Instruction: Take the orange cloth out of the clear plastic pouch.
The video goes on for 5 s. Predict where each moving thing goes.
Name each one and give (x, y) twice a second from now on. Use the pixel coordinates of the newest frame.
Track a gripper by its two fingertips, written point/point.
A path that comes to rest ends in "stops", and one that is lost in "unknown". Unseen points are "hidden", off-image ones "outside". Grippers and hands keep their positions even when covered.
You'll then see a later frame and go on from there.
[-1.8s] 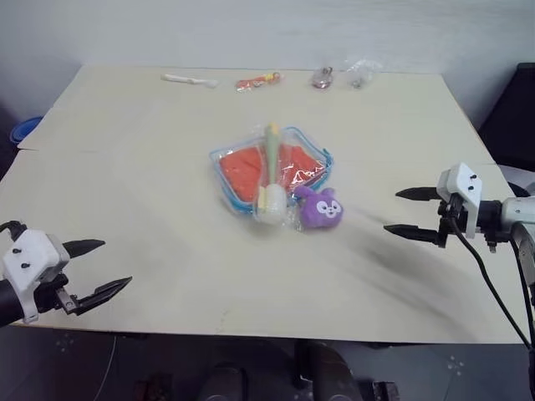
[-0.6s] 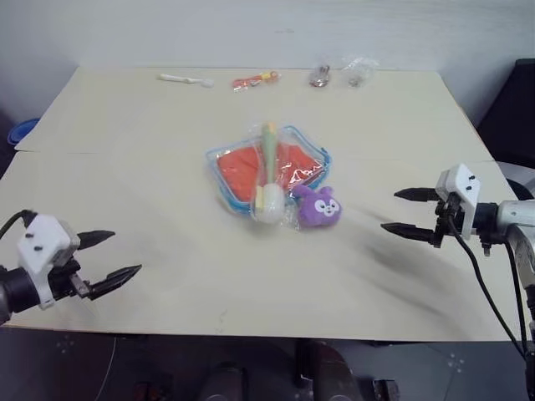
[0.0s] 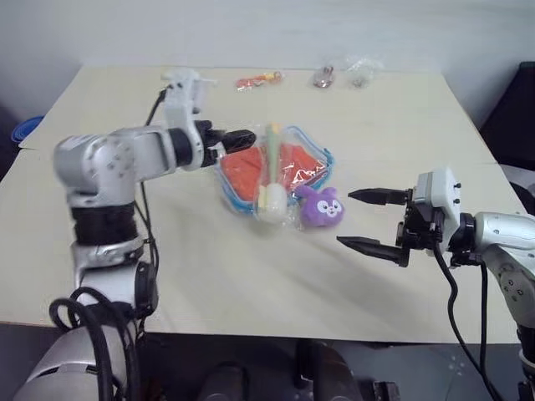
green bottle brush in plastic wrap: (273, 177) (282, 182) (262, 165) (155, 169) (62, 249) (61, 255) stops
clear plastic pouch with blue trim: (271, 170) (273, 170) (272, 167) (270, 163) (273, 163) (273, 163) (273, 163) (273, 163) (273, 162) (266, 202) (265, 206)
orange cloth: (269, 171) (272, 171) (270, 168) (267, 164) (269, 164) (269, 164) (269, 164) (269, 164) (270, 164) (263, 203) (262, 206)
purple plush charm: (320, 208) (326, 205) (323, 205) (316, 209) (319, 210) (319, 210) (319, 210) (319, 210) (319, 210) (321, 258) (321, 272)
left gripper: (250, 132)/(257, 138) (278, 155)/(281, 160) (267, 149)/(269, 152) (158, 152)/(160, 156) (61, 226)/(63, 229) (127, 170)/(144, 201) (197, 163)/(206, 202) (234, 173)/(236, 204) (246, 182)/(247, 192) (227, 226)/(227, 230) (223, 227)/(222, 232)
right gripper: (348, 195)/(336, 238) (347, 200)/(332, 243) (339, 202)/(324, 246) (316, 200)/(308, 247) (293, 204)/(295, 254) (301, 203)/(299, 250) (314, 202)/(306, 248) (323, 203)/(310, 248) (324, 204)/(310, 248) (346, 229)/(338, 274) (352, 232)/(347, 279)

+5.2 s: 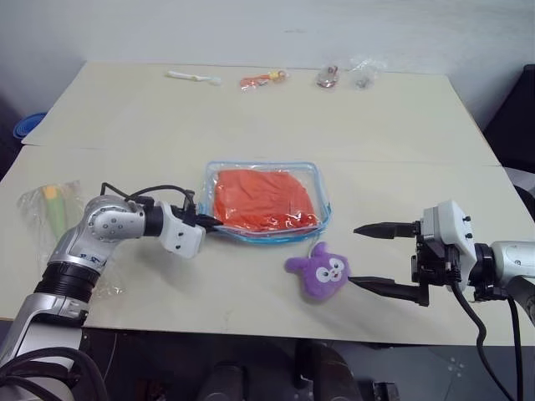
purple plush charm: (321, 272) (321, 272) (321, 272) (321, 272) (321, 272) (320, 273) (306, 273) (304, 269) (304, 269) (296, 258) (238, 264)
left gripper: (223, 223)/(222, 227) (218, 193)/(213, 238) (249, 199)/(243, 246) (280, 222)/(269, 263) (311, 246)/(292, 279) (319, 269)/(307, 286) (296, 274)/(293, 278) (294, 269)/(291, 274) (294, 269)/(292, 274) (285, 257)/(283, 263) (222, 257)/(219, 264)
right gripper: (353, 231)/(348, 278) (354, 231)/(348, 278) (356, 230)/(345, 275) (355, 227)/(344, 272) (355, 220)/(343, 265) (350, 210)/(339, 253) (332, 203)/(324, 234) (317, 211)/(316, 228) (312, 212)/(313, 227) (308, 220)/(311, 225) (329, 221)/(332, 226)

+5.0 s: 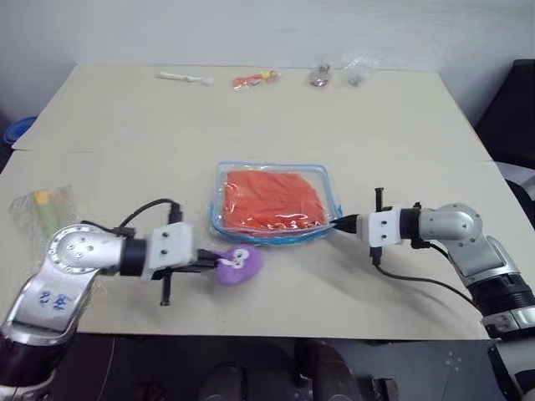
clear plastic pouch with blue trim: (275, 203) (277, 206) (280, 210) (280, 211) (284, 211) (285, 211) (286, 209) stops
orange cloth: (272, 203) (274, 206) (276, 209) (277, 210) (281, 210) (282, 210) (284, 208) (285, 207) (284, 207) (283, 206) (280, 205)
purple plush charm: (238, 264) (217, 257) (195, 250) (191, 249) (191, 249) (194, 249) (203, 245) (210, 241) stops
left gripper: (222, 257)/(219, 264) (186, 241)/(192, 263) (150, 225)/(164, 262) (228, 218)/(226, 265) (246, 220)/(242, 252) (253, 228)/(252, 241) (258, 221)/(258, 226) (262, 209)/(261, 214) (264, 207)/(263, 212) stops
right gripper: (329, 221)/(332, 226) (335, 216)/(337, 237) (342, 210)/(342, 249) (349, 226)/(344, 274) (338, 238)/(330, 285) (339, 240)/(332, 287) (326, 235)/(320, 269) (310, 229)/(306, 245) (308, 218)/(297, 241) (311, 213)/(293, 239) (318, 208)/(290, 235)

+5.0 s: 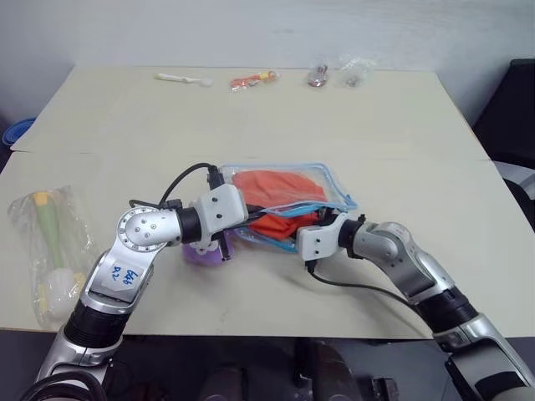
clear plastic pouch with blue trim: (286, 206) (286, 206) (294, 205) (317, 204) (324, 202) (321, 193) (323, 190) (327, 188) (329, 175) (309, 194) (306, 185)
orange cloth: (280, 205) (280, 205) (284, 206) (293, 228) (286, 226) (281, 239) (281, 242) (284, 245) (285, 249) (282, 251) (343, 195)
purple plush charm: (211, 240) (211, 240) (211, 240) (217, 242) (217, 239) (222, 232) (234, 220) (243, 210) (246, 205) (241, 203) hidden
left gripper: (267, 208)/(266, 213) (267, 208)/(266, 213) (267, 207)/(266, 212) (273, 203)/(271, 207) (277, 195)/(276, 200) (277, 182)/(277, 186) (284, 171)/(284, 175) (291, 161)/(292, 165) (292, 146)/(294, 150) (275, 167)/(276, 171) (259, 187)/(262, 200)
right gripper: (318, 208)/(290, 235) (286, 221)/(288, 231) (293, 219)/(295, 230) (313, 238)/(311, 251) (308, 220)/(303, 237) (303, 246)/(297, 261) (299, 258)/(296, 273) (302, 267)/(300, 282) (299, 269)/(301, 282) (309, 240)/(309, 256) (379, 153)/(370, 171)

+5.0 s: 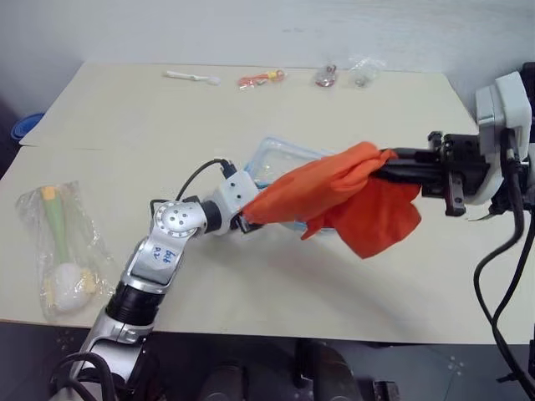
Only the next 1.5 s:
orange cloth: (343, 195) (369, 150) (431, 211) (436, 231)
left gripper: (259, 187)/(262, 200) (248, 190)/(265, 221) (256, 182)/(266, 216) (248, 179)/(257, 216)
right gripper: (379, 153)/(370, 171) (410, 109)/(396, 124) (456, 199)/(455, 209) (453, 248)/(454, 264)

